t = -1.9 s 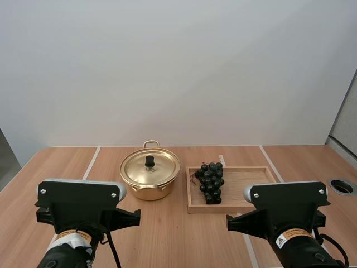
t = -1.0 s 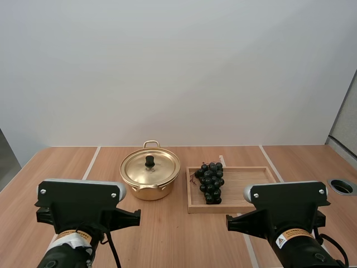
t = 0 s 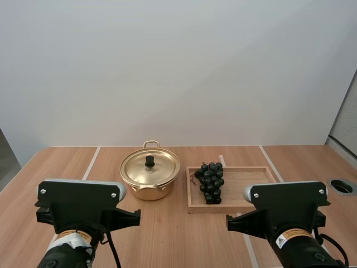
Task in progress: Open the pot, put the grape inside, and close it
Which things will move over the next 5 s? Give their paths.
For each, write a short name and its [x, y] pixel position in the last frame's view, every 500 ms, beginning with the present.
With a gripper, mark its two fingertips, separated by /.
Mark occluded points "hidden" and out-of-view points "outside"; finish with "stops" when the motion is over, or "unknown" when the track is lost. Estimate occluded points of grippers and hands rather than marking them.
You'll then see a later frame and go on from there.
gold pot lid with black knob: [150, 166] [150, 166] [150, 166] [150, 166] [150, 166] [150, 166] [150, 166] [150, 166] [150, 157] [149, 146] [148, 135]
robot's left gripper: [104, 191]/[104, 191] [92, 153]/[92, 153] [77, 94]/[77, 94] [92, 69]/[92, 69] [127, 119]/[127, 119] [128, 121]/[129, 122] [130, 116]/[150, 129] [146, 141]/[163, 153] [147, 154]/[163, 165] [150, 159]/[157, 164] [148, 139]/[155, 143]
robot's right gripper: [260, 200]/[260, 200] [264, 171]/[264, 171] [280, 116]/[280, 116] [267, 92]/[267, 92] [246, 114]/[246, 114] [243, 114]/[243, 114] [215, 113]/[241, 105] [221, 115]/[247, 106] [221, 114]/[247, 106] [221, 114]/[247, 106] [218, 124]/[244, 119]

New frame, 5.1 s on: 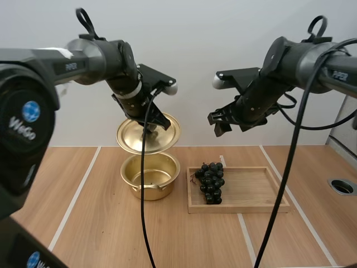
gold pot lid with black knob: [148, 133] [141, 93] [142, 78] [143, 80] [143, 80] [140, 72] [131, 33] [118, 0] [106, 0] stops
bunch of dark grapes: [210, 181] [210, 181] [210, 181] [212, 182] [210, 181] [204, 172] [189, 131] [153, 127] [150, 152] [150, 159] [152, 166]
robot's left gripper: [147, 126]/[155, 130] [138, 80]/[147, 86] [136, 66]/[146, 72] [137, 68]/[147, 74] [137, 68]/[147, 74] [135, 64]/[146, 70] [120, 14]/[134, 23] outside outside stops
robot's right gripper: [217, 131]/[242, 127] [206, 153]/[229, 153] [203, 166]/[225, 168] [197, 176]/[218, 175] [200, 177]/[215, 177] [198, 162]/[207, 163] [190, 113]/[198, 114] [147, 115]/[155, 115] [143, 141]/[150, 140] [142, 148]/[149, 147] [147, 159]/[153, 158]

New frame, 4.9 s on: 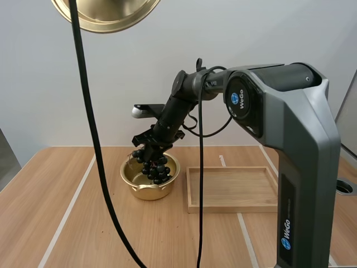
gold pot lid with black knob: [105, 0] [105, 0] [107, 0] [107, 0] [107, 0] [106, 0] [107, 0] [119, 34] [139, 92] [146, 132] [148, 147]
bunch of dark grapes: [153, 165] [151, 171] [149, 174] stops
robot's left gripper: outside outside outside outside outside outside outside outside/[130, 4] [134, 83]/[144, 87] [143, 124]/[152, 128] [145, 139]/[153, 143]
robot's right gripper: [147, 157]/[153, 156] [148, 168]/[155, 167] [147, 173]/[153, 172] [139, 175]/[157, 173] [136, 166]/[155, 163] [139, 137]/[159, 132] [172, 123]/[183, 121] [227, 116]/[227, 116] [245, 104]/[245, 104] stops

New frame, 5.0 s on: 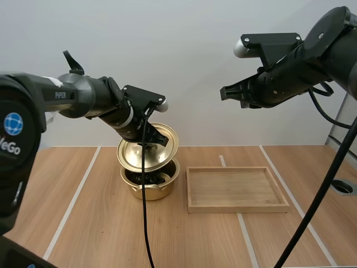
gold pot lid with black knob: [148, 147] [148, 160] [148, 164] stops
robot's left gripper: [145, 139]/[153, 143] [147, 152]/[154, 155] [147, 157]/[155, 160] [147, 157]/[155, 160] [147, 157]/[155, 160] [144, 158]/[159, 164] [143, 153]/[161, 160] [145, 123]/[163, 131] [150, 82]/[151, 82] [146, 59]/[146, 59] [91, 34]/[91, 34]
robot's right gripper: [245, 102]/[245, 102] [245, 102]/[245, 102] [245, 102]/[245, 102] [245, 102]/[245, 102] [245, 102]/[245, 102] [245, 102]/[245, 102] [245, 102]/[245, 102] [244, 103]/[244, 103] [243, 105]/[243, 105] [235, 104]/[235, 104] [244, 77]/[244, 77]

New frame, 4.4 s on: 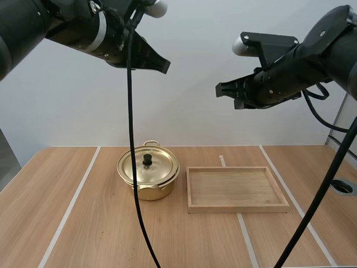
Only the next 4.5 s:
robot's left gripper: [146, 59]/[146, 59] [106, 36]/[106, 36] [80, 90]/[80, 90] [92, 156]/[92, 156] [105, 176]/[105, 176] [108, 191]/[108, 191] [108, 190]/[108, 190] [111, 191]/[111, 191] [104, 189]/[104, 189] [100, 191]/[100, 191]
robot's right gripper: [238, 104]/[238, 104] [242, 77]/[242, 77] [242, 128]/[242, 128] [237, 171]/[237, 171] [241, 171]/[241, 171] [242, 172]/[242, 172] [245, 166]/[245, 166] [244, 168]/[244, 168] [250, 177]/[250, 177] [255, 188]/[256, 188]

